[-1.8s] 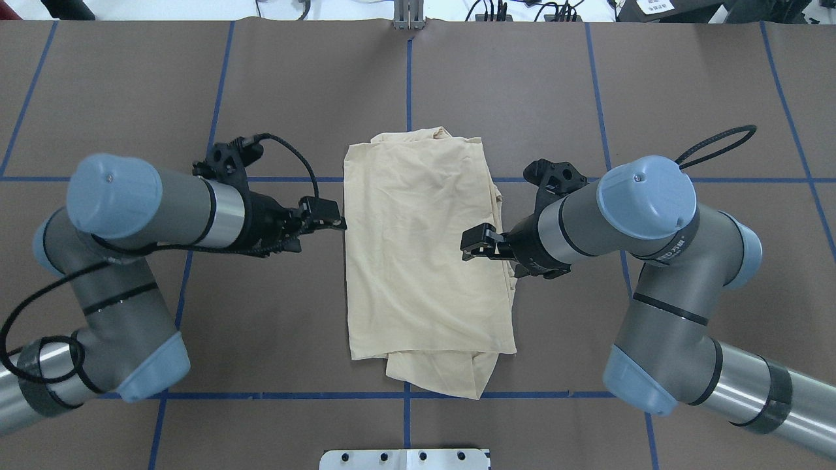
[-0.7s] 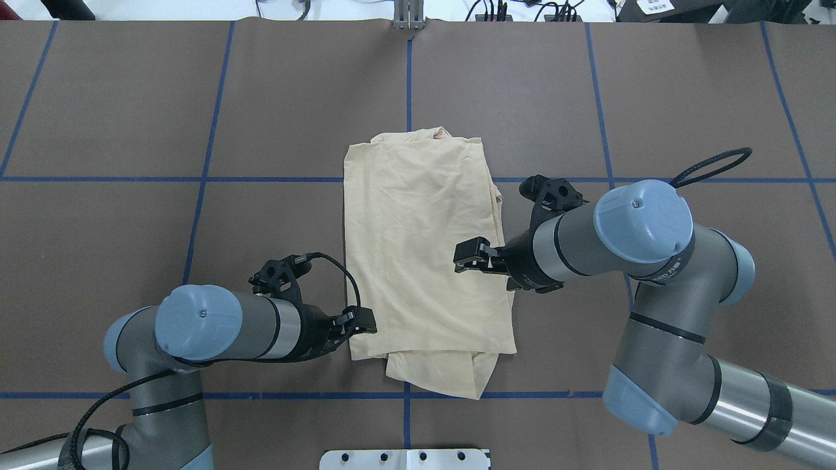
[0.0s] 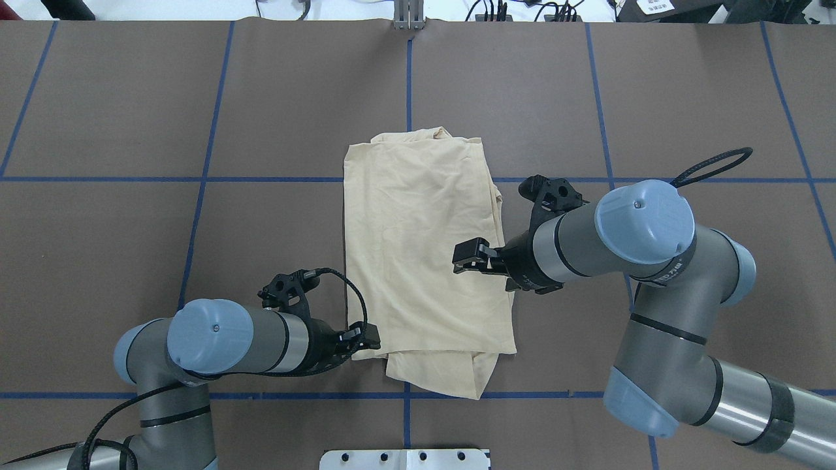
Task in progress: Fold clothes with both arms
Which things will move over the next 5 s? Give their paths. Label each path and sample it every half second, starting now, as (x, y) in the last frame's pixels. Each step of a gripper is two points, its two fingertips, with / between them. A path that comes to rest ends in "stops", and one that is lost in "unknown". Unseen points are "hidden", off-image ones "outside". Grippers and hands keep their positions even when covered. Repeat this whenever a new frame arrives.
robot's left gripper: (343, 356)/(378, 342) (349, 355)/(382, 342) (348, 355)/(381, 342) (355, 354)/(383, 343) (366, 350)/(374, 347) (370, 347)/(371, 347) stops
robot's right gripper: (457, 268)/(505, 285) (459, 269)/(506, 285) (458, 269)/(506, 286) (457, 270)/(505, 286) (459, 270)/(507, 286) (454, 280)/(501, 303) (450, 313)/(497, 340) (458, 337)/(505, 363) (459, 350)/(506, 373) (459, 348)/(505, 372) (453, 334)/(496, 361)

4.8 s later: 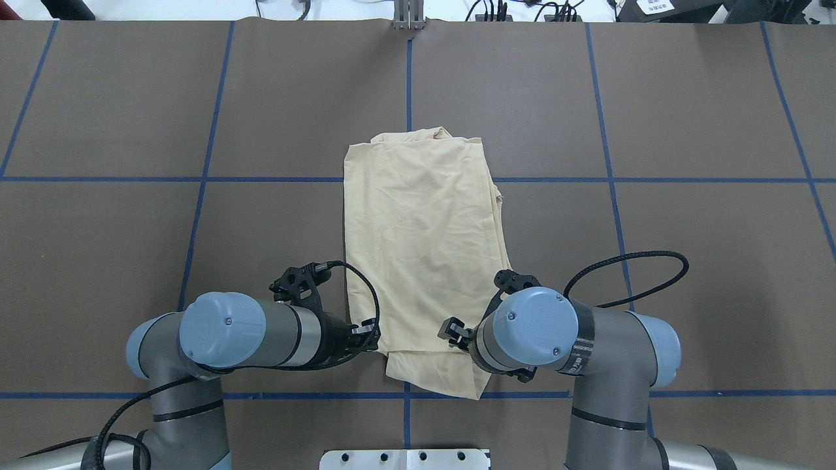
robot's left gripper: (373, 343)/(375, 343) (373, 344)/(374, 343) (373, 344)/(375, 343) (373, 344)/(375, 343) (373, 344)/(375, 343) (373, 344)/(375, 343) (374, 344)/(376, 343) (381, 344)/(382, 344) (379, 363)/(381, 362) (382, 384)/(383, 384) (380, 348)/(382, 347)
robot's right gripper: (455, 343)/(501, 367) (455, 328)/(497, 357) (458, 329)/(498, 358) (462, 337)/(493, 358) (464, 340)/(495, 362) (474, 346)/(483, 354) (475, 348)/(478, 350) (472, 347)/(475, 349) (476, 355)/(479, 357) (476, 380)/(479, 382) (482, 320)/(485, 322)

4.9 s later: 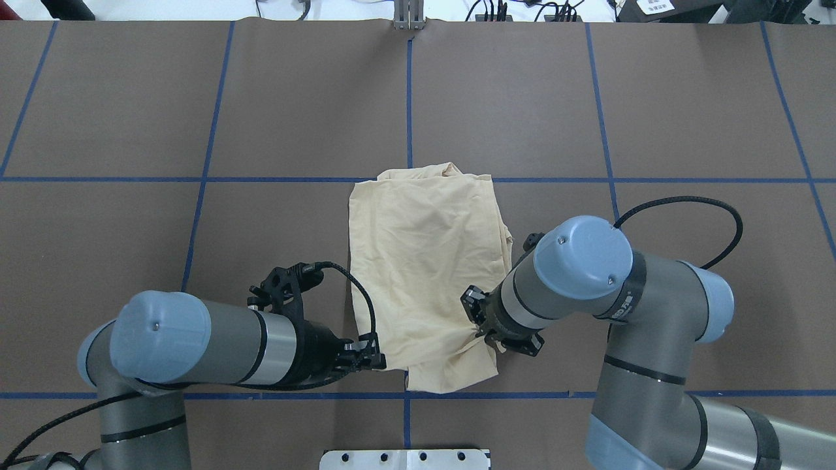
cream garment: (428, 274) (428, 254) (427, 235) (428, 227) (424, 223) stops
robot's left gripper: (382, 362)/(384, 361) (369, 260)/(370, 260) (361, 205)/(362, 205) (365, 192)/(366, 192) (360, 183)/(362, 182) (358, 181)/(359, 180) (362, 178)/(364, 177) (351, 176)/(371, 168) (308, 160)/(347, 143) (251, 147)/(290, 131) (221, 147)/(260, 133)
robot's right gripper: (480, 337)/(483, 339) (473, 253)/(475, 255) (459, 211)/(461, 213) (463, 200)/(466, 202) (447, 187)/(450, 189) (454, 180)/(456, 182) (451, 177)/(453, 179) (446, 158)/(469, 179) (439, 135)/(478, 164) (406, 180)/(451, 203) (391, 236)/(439, 241)

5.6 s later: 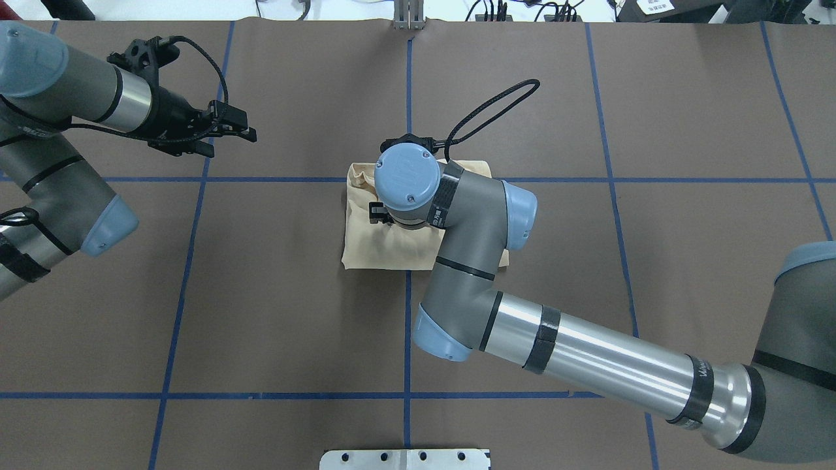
robot's left gripper: (215, 152)/(254, 138) (213, 152)/(252, 139) (212, 153)/(251, 140) (208, 148)/(247, 134) (205, 144)/(244, 130) (202, 142)/(241, 129) (201, 142)/(241, 129) (201, 141)/(240, 128) (191, 133)/(230, 118) (164, 114)/(203, 100) (59, 87)/(101, 79)
robot's right gripper: (392, 221)/(438, 219) (390, 194)/(436, 192) (392, 152)/(438, 150) (392, 129)/(439, 127) (380, 154)/(428, 152) (371, 190)/(419, 188) (377, 197)/(423, 195) (368, 175)/(413, 173) (368, 140)/(412, 137) (369, 101)/(416, 100) (436, 62)/(486, 62)

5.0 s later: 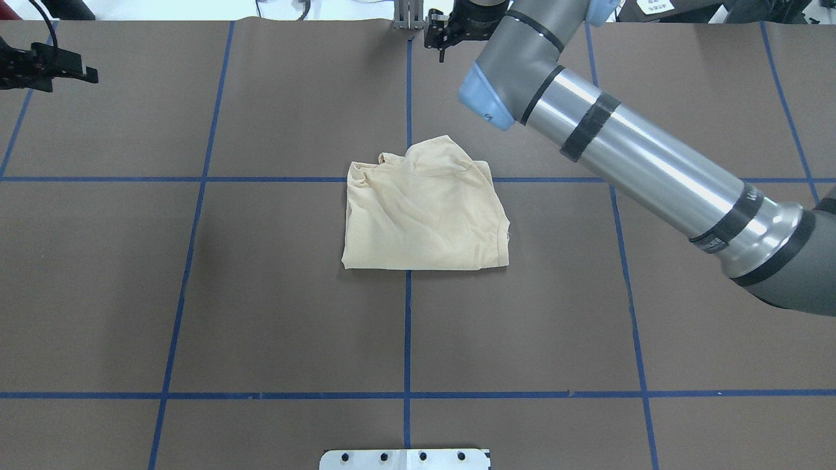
robot's left gripper: (48, 84)/(91, 76) outside outside outside outside outside outside outside stops
robot's right gripper: (447, 58)/(498, 58) (571, 42)/(622, 38) (653, 83)/(705, 78) (714, 99)/(767, 90) (779, 91)/(835, 88) outside outside outside outside stops

